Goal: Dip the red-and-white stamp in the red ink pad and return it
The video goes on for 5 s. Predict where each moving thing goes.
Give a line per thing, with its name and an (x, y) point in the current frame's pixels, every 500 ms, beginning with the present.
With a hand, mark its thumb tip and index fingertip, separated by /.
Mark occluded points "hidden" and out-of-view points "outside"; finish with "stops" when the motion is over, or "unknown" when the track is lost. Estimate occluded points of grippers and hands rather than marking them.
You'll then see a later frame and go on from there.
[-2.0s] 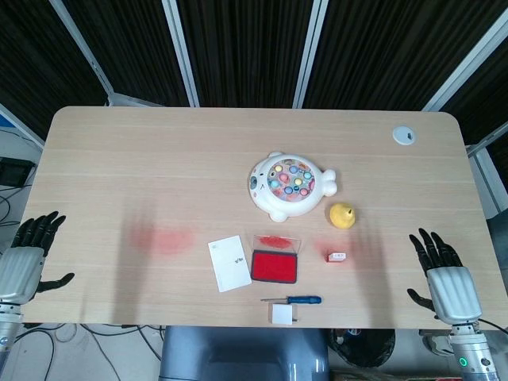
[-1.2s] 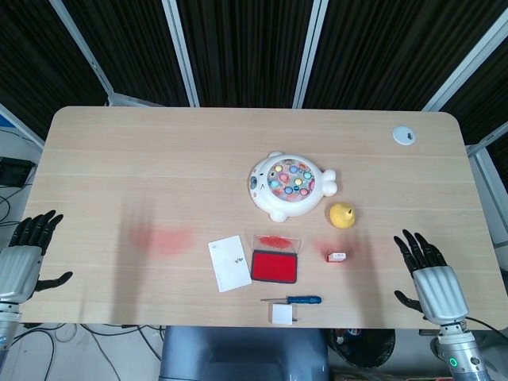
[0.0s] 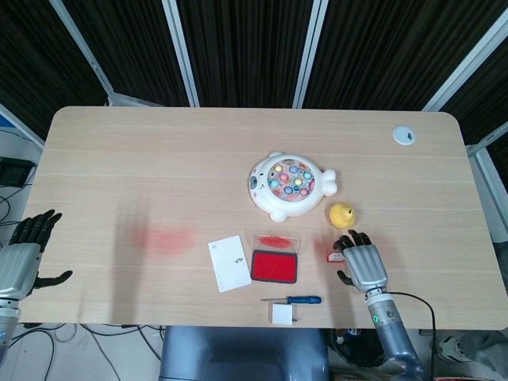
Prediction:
red-and-white stamp: (336, 257) (336, 257) (336, 257) (336, 258) (329, 261) (310, 269) (286, 271) (267, 273) (269, 268) stops
right robot hand: (338, 271)/(334, 246) (337, 268)/(333, 248) (337, 265)/(334, 250) (338, 262)/(335, 251) (331, 265)/(328, 255) (313, 273)/(308, 263) (288, 275)/(283, 265) (270, 276)/(265, 267) (272, 271)/(266, 262) stops

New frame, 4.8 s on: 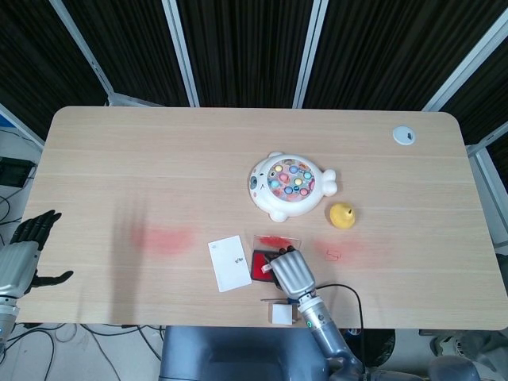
red-and-white stamp: (269, 267) (271, 268) (273, 261) (274, 264) (279, 261) (309, 251) (337, 249) (338, 250) stops
right robot hand: (271, 270)/(266, 261) (274, 271)/(269, 262) (275, 265)/(270, 256) (276, 268)/(272, 259) (281, 265)/(277, 256) (310, 255)/(306, 246) (338, 254)/(335, 244) stops

